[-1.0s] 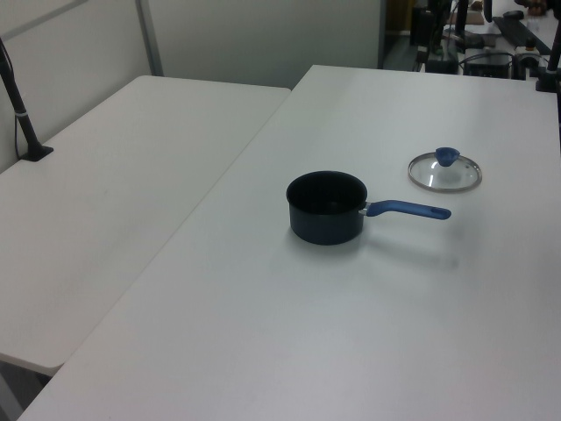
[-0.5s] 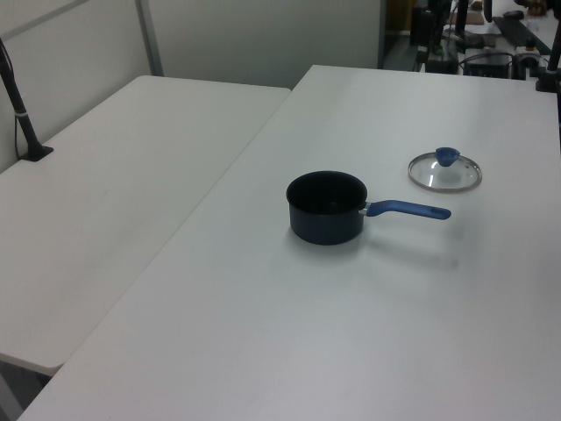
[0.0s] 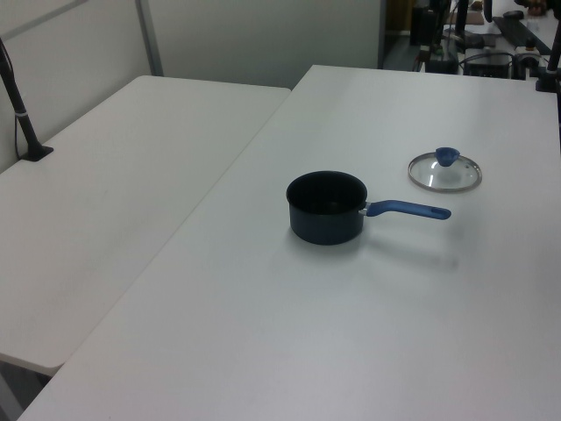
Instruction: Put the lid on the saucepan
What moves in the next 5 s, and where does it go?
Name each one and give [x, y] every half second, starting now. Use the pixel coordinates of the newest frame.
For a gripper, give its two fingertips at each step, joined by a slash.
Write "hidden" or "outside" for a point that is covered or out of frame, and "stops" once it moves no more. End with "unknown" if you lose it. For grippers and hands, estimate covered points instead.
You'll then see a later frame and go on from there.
glass lid with blue knob: [445, 171] [445, 171] [445, 171] [444, 169] [429, 147] [377, 124] [335, 163] [328, 185] [329, 189] stops
gripper: [435, 45]/[423, 62] [455, 77]/[448, 97] [456, 125]/[448, 145] [453, 156]/[441, 173] [439, 135]/[428, 146] [384, 102]/[368, 109] [345, 157]/[325, 166] [342, 173]/[322, 183] [341, 175]/[321, 185] [345, 162]/[312, 176] [374, 85]/[338, 94]

